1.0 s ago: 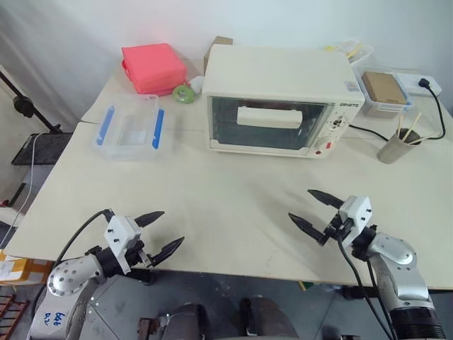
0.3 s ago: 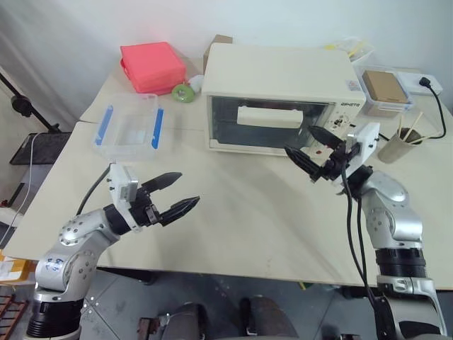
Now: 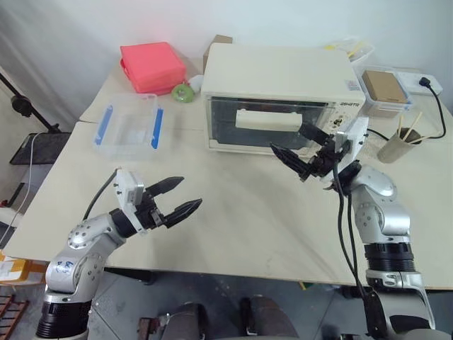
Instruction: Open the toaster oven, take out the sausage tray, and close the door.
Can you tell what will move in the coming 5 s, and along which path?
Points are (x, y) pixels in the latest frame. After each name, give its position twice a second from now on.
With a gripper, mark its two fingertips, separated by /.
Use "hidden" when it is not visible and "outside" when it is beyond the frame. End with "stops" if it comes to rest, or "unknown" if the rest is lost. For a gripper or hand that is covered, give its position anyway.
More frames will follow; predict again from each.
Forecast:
glass oven door with white handle: (266, 127) (262, 147) (263, 151) (259, 170) (257, 178) (255, 176) (252, 175) (251, 175) (248, 170) (253, 169) (255, 171)
metal baking tray: hidden (259, 109) (262, 110) (263, 112) (262, 112) (260, 111) (256, 110) (255, 110) (253, 123) (258, 152) (248, 162)
red sausage: hidden (272, 104) (276, 107) (280, 109) (281, 110) (279, 110) (273, 109) (272, 108) (276, 127) (284, 165) (278, 171)
red sausage: hidden hidden hidden (258, 102) (257, 102) (255, 101) (251, 101) (251, 101) (248, 115) (248, 165) (241, 177)
red sausage: hidden hidden hidden hidden hidden hidden hidden hidden (260, 112) (259, 158) (251, 168)
left gripper: (185, 178)/(202, 199) (156, 154)/(164, 159) (212, 129)/(214, 132) (218, 157)/(219, 159) (215, 171)/(220, 178) (196, 168)/(211, 183) (189, 146)/(210, 163) (206, 109)/(227, 127) (209, 104)/(230, 119) (193, 119)/(211, 132) (201, 148)/(204, 155)
right gripper: (270, 144)/(294, 123) (265, 191)/(285, 160) (263, 198)/(284, 166) (306, 207)/(330, 181) (294, 183)/(320, 163) (252, 142)/(269, 133) (249, 128)/(255, 122) (246, 127)/(248, 125) (247, 144)/(248, 140) (255, 174)/(256, 170) (249, 186)/(249, 182)

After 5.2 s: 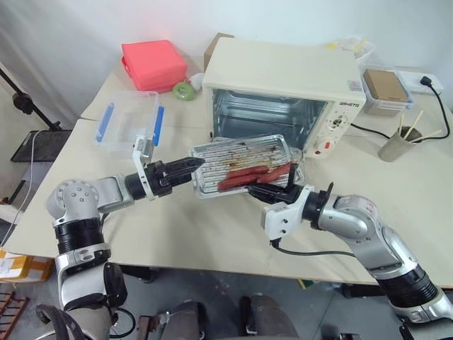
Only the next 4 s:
glass oven door with white handle: (256, 172) (256, 172) (256, 172) (256, 172) (256, 162) (265, 145) (276, 127) (279, 127) (281, 128)
metal baking tray: (243, 166) (221, 174) (196, 181) (175, 188) (150, 182) (153, 181) (198, 187) (223, 197) (248, 207)
red sausage: (275, 174) (254, 179) (231, 184) (212, 185) (182, 169) (182, 166) (223, 181) (247, 198) (270, 214)
red sausage: (238, 182) (222, 187) (204, 191) (190, 193) (159, 180) (154, 173) (195, 178) (224, 190) (253, 202)
red sausage: (248, 172) (230, 176) (211, 178) (195, 180) (157, 168) (151, 161) (200, 166) (233, 180) (267, 193)
left gripper: (205, 160)/(202, 164) (192, 167)/(188, 172) (171, 179)/(168, 184) (153, 191)/(150, 197) (132, 192)/(131, 198) (136, 192)/(136, 198) (178, 191)/(176, 198) (204, 194)/(200, 199) (229, 196)/(225, 200)
right gripper: (247, 191)/(246, 186) (265, 192)/(265, 188) (290, 191)/(290, 187) (316, 191)/(316, 188) (303, 180)/(304, 177) (302, 178)/(305, 172) (311, 213)/(318, 195) (325, 228)/(336, 204) (338, 243)/(354, 213)

